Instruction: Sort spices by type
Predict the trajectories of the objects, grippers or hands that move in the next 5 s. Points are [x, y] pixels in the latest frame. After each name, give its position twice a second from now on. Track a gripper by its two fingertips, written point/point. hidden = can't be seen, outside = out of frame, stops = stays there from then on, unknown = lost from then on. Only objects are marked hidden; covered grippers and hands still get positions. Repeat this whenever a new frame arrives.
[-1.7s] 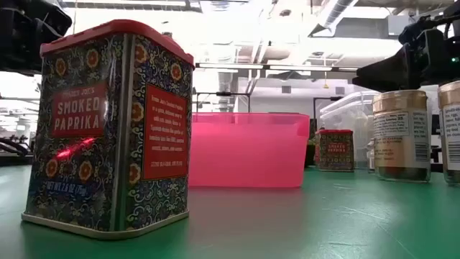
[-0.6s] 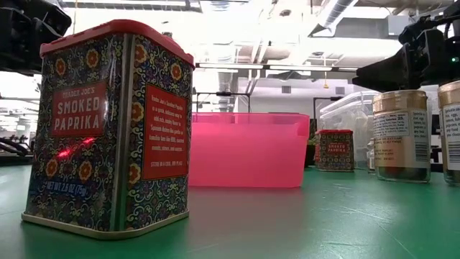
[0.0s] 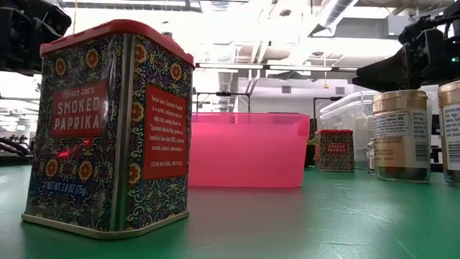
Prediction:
robot's left gripper: [121, 81]/[101, 70] [121, 81]/[101, 70] [121, 81]/[101, 70] [119, 86]/[100, 63] [118, 87]/[100, 62] [121, 69]/[106, 42] [123, 70]/[119, 55] [134, 70]/[137, 62] [149, 82]/[154, 80] [143, 110]/[145, 112] [136, 122]/[136, 123]
robot's right gripper: [356, 76]/[352, 85] [356, 76]/[352, 85] [356, 76]/[352, 85] [356, 76]/[352, 85] [355, 70]/[352, 83] [356, 70]/[353, 87] [348, 74]/[347, 88] [319, 52]/[319, 62] [296, 59]/[296, 66] [287, 82]/[289, 85] [288, 83]/[290, 87]

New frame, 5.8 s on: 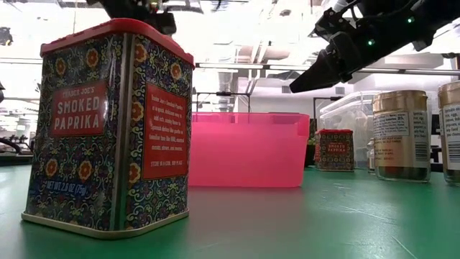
brown spice box: hidden [207, 90] [221, 121] [223, 120] [228, 133] stops
robot's left gripper: [172, 82]/[172, 82] [209, 79]/[209, 79] [221, 110]/[221, 110] [224, 109]/[224, 109] [223, 108]/[223, 107] [175, 122]/[175, 122] [167, 128]/[164, 131] [162, 132]/[158, 135] [161, 128]/[159, 132] [157, 138]/[156, 139] [154, 144]/[153, 145]
robot's right gripper: [290, 87]/[291, 90] [289, 85]/[291, 89] [289, 85]/[291, 89] [288, 84]/[290, 89] [287, 79]/[289, 85] stops

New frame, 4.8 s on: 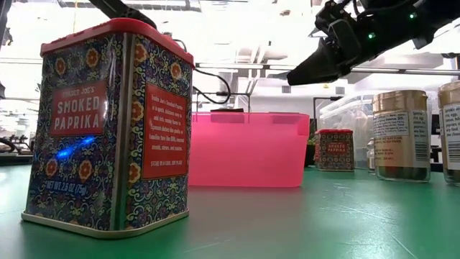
robot's left gripper: [154, 144]/[153, 145] [158, 137]/[157, 137] [196, 84]/[197, 84] [205, 109]/[212, 108] [205, 126]/[215, 124] [200, 128]/[212, 125] [202, 127]/[216, 124] [207, 119]/[217, 117] [238, 65]/[239, 63] [196, 68]/[197, 65] [187, 66]/[188, 64]
robot's right gripper: [287, 78]/[289, 83] [287, 78]/[289, 83] [286, 80]/[289, 85] [286, 78]/[288, 84] [285, 78]/[288, 83] [285, 77]/[288, 83] [286, 74]/[288, 81] [289, 80]/[291, 85] [310, 100]/[311, 98] [331, 133]/[327, 127] [344, 131]/[331, 125]

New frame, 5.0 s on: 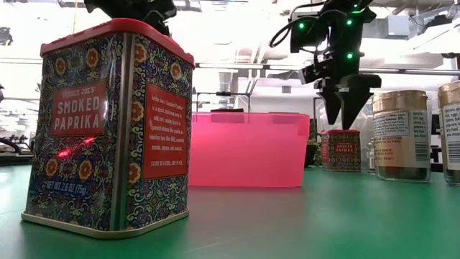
smoked paprika tin: [341, 150] [343, 148] [321, 125] [277, 83] [262, 70] [263, 70] [260, 67] [259, 59] [255, 69] [251, 77] [251, 77]
robot's left gripper: [187, 66]/[188, 64] [180, 74]/[180, 72] [181, 72]/[182, 70] [199, 61]/[202, 57] [238, 60]/[242, 57] [251, 77]/[256, 74] [250, 78]/[254, 77] [248, 79]/[251, 77] [247, 80]/[250, 77] [242, 89]/[243, 87] [246, 83]/[247, 82]
robot's right gripper: [344, 131]/[331, 125] [343, 154]/[330, 148] [315, 127]/[305, 122] [267, 78]/[264, 76] [258, 70]/[256, 69] [257, 68]/[254, 68] [252, 63]/[250, 62] [264, 55]/[262, 55] [262, 62]/[261, 63] [253, 78]/[251, 78] [246, 75]/[247, 76]

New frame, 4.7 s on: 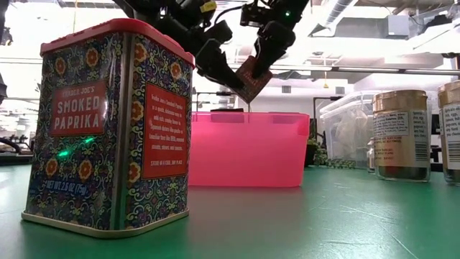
smoked paprika tin: [249, 79] [252, 76] [252, 76] [247, 82] [242, 88] [242, 85] [246, 74] [248, 64] [252, 68] [260, 71] [257, 76]
robot's left gripper: [243, 87]/[244, 86] [245, 83]/[247, 82] [246, 83]/[246, 82] [246, 83]/[247, 82] [236, 95]/[238, 94] [234, 96]/[237, 95] [238, 81]/[244, 85] [241, 64]/[247, 71] [245, 75]/[250, 81] [254, 75]/[257, 79] [251, 81]/[254, 85]
robot's right gripper: [251, 77]/[250, 77] [250, 77]/[249, 77] [250, 76]/[250, 78] [246, 72]/[247, 75] [271, 67]/[272, 69] [269, 81]/[276, 82] [265, 63]/[275, 71] [259, 50]/[269, 58] [264, 45]/[269, 46] [268, 64]/[268, 60] [259, 77]/[259, 75]

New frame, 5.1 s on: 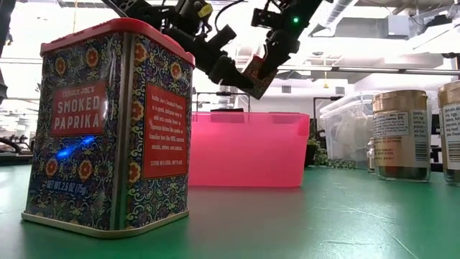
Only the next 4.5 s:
smoked paprika tin: [257, 77] [265, 66] [260, 80] [241, 110] [243, 124] hidden hidden hidden hidden hidden
robot's left gripper: [250, 83]/[253, 86] [228, 71]/[237, 78] [185, 43]/[196, 44] [176, 31]/[188, 31] [166, 37]/[178, 40] [167, 35]/[179, 38] [167, 34]/[179, 37] [168, 36]/[179, 39] [169, 43]/[179, 48] [161, 64]/[158, 65]
robot's right gripper: [258, 78]/[259, 76] [265, 63]/[270, 66] [246, 65]/[257, 71] [228, 102]/[242, 108] [232, 115]/[247, 120] [239, 120]/[254, 124] [242, 123]/[258, 126] [240, 122]/[259, 126] [244, 104]/[263, 108] [250, 71]/[268, 74]

